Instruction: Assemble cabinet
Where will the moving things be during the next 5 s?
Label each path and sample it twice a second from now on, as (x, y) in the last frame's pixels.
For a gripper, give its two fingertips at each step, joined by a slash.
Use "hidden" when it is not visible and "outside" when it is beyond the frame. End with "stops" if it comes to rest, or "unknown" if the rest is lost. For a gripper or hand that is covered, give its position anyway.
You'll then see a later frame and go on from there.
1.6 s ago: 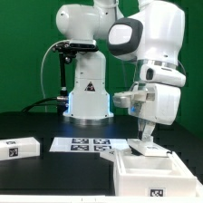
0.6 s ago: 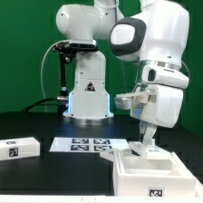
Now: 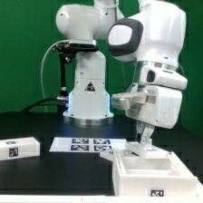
white cabinet door: (146, 150) (146, 150) (145, 150) (145, 150) (145, 150) (146, 150) (147, 150) (150, 152) (154, 157) (154, 160) (154, 161)
white cabinet body: (152, 177) (152, 177) (152, 177) (152, 177) (152, 177) (149, 177) (149, 176) (149, 175) (148, 176) (146, 176) (144, 176)
gripper: (143, 143)/(142, 143) (143, 143)/(142, 143) (142, 143)/(141, 143) (142, 143)/(141, 143) (142, 143)/(141, 143) (143, 143)/(142, 143) (144, 143)/(144, 143) (148, 145)/(147, 145) (151, 148)/(150, 148) (155, 153)/(154, 152) (154, 155)/(153, 154)

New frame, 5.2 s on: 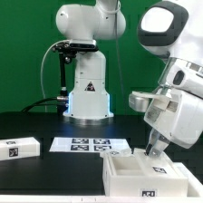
gripper: (152, 157)/(151, 156) (153, 157)/(151, 154) (153, 144)/(144, 135) (144, 143)/(139, 134) (129, 136)/(142, 134) (119, 131)/(149, 136) (121, 130)/(158, 140) (115, 135)/(152, 144) (124, 133)/(160, 144) (119, 148)/(150, 157) (117, 153)/(147, 162)

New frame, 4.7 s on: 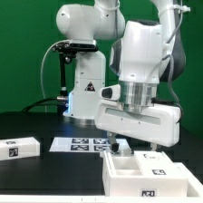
white cabinet door: (126, 157) (128, 155) (130, 153) (130, 151) (126, 146) (123, 141) (121, 141) (119, 142) (115, 143) (102, 142) (90, 141)
gripper: (117, 152)/(147, 161) (119, 154)/(144, 161) (130, 157)/(133, 158) (130, 148)/(133, 148) (129, 151)/(132, 151) (123, 136)/(125, 136) (127, 137)/(129, 137) (127, 138)/(128, 138) (119, 136)/(118, 136) (113, 137)/(112, 136) (86, 136)/(86, 135)

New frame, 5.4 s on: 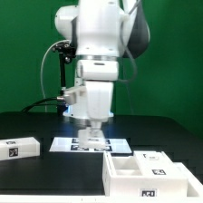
white cabinet door: (92, 139) (108, 136) (109, 138) (110, 140) (113, 142) (115, 144) (116, 144) (116, 146) (117, 148) (121, 155) (124, 160)
gripper: (99, 134)/(99, 133) (112, 132)/(112, 131) (115, 135)/(115, 134) (111, 136)/(111, 135) (114, 140)/(113, 139) (120, 139)/(120, 138) (119, 141)/(119, 140) (120, 143)/(120, 141) (120, 148)/(119, 146) (125, 156)/(124, 155) (126, 159)/(126, 158)

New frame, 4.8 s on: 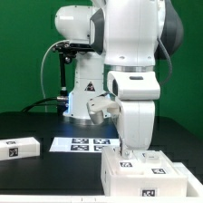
white cabinet door: (123, 159) (126, 162) (128, 164) stops
gripper: (125, 156)/(124, 155) (130, 162)/(129, 161) (130, 163)/(130, 161) (120, 144)/(118, 135) (114, 146)/(115, 135) (111, 135)/(130, 129) (105, 134)/(137, 131) (110, 136)/(149, 133) (113, 152)/(151, 149) (111, 165)/(150, 162) (113, 172)/(148, 169)

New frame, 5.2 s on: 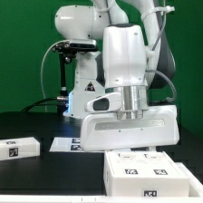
white cabinet door: (156, 164) (158, 159) (160, 155) (162, 149) (161, 140) (155, 133) (155, 132) (155, 133) (159, 140) (162, 146) (167, 155)
white cabinet door: (128, 164) (130, 159) (132, 154) (134, 148) (133, 138) (126, 132) (126, 132) (126, 133) (129, 142) (133, 148) (137, 155)
white cabinet body: (144, 177) (145, 172) (146, 168) (148, 162) (147, 152) (141, 143) (140, 140) (141, 138) (145, 144) (147, 150) (151, 157)
gripper: (118, 172)/(144, 170) (126, 171)/(136, 170) (130, 151)/(140, 150) (130, 132)/(140, 131) (132, 125)/(143, 125) (128, 112)/(139, 112) (127, 102)/(139, 102) (129, 103)/(141, 102) (130, 108)/(141, 107) (134, 114)/(146, 113) (141, 115)/(153, 114)

